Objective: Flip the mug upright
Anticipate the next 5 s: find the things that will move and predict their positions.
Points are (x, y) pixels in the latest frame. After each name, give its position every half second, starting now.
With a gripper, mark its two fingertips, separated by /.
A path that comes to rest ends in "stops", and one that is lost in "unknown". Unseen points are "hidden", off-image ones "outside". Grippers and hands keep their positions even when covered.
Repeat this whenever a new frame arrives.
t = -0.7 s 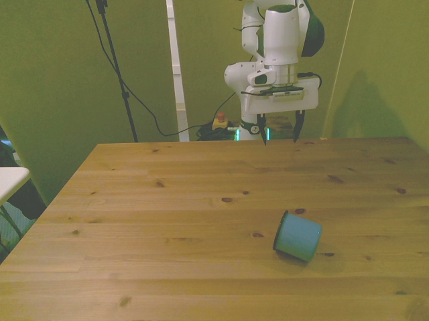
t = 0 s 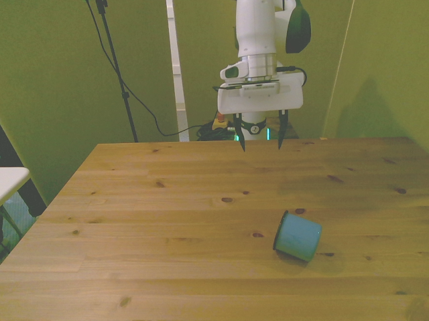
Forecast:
blue enamel mug: (298, 237) (298, 237) (298, 237) (298, 237) (298, 237) (298, 237) (298, 237) (299, 237) (304, 239) (302, 240) (262, 230)
gripper: (248, 147)/(280, 145) (245, 161)/(280, 156) (234, 185)/(268, 176) (238, 212)/(272, 202) (266, 223)/(300, 210) (284, 231)/(316, 215) (294, 231)/(325, 213) (298, 236)/(329, 217) (304, 234)/(324, 221) (309, 228)/(314, 225) (274, 218)/(274, 218)

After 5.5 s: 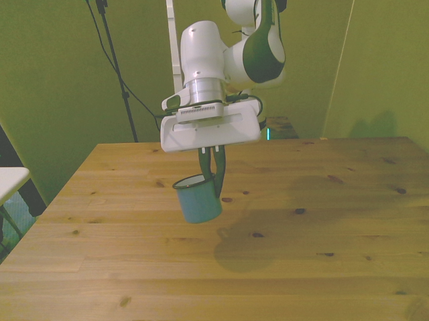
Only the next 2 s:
blue enamel mug: (198, 199) (206, 197) (204, 201) (201, 205) (198, 209)
gripper: (215, 195)/(215, 195) (222, 195)/(222, 195) (215, 206)/(215, 206) (214, 207)/(214, 207) (211, 198)/(215, 198)

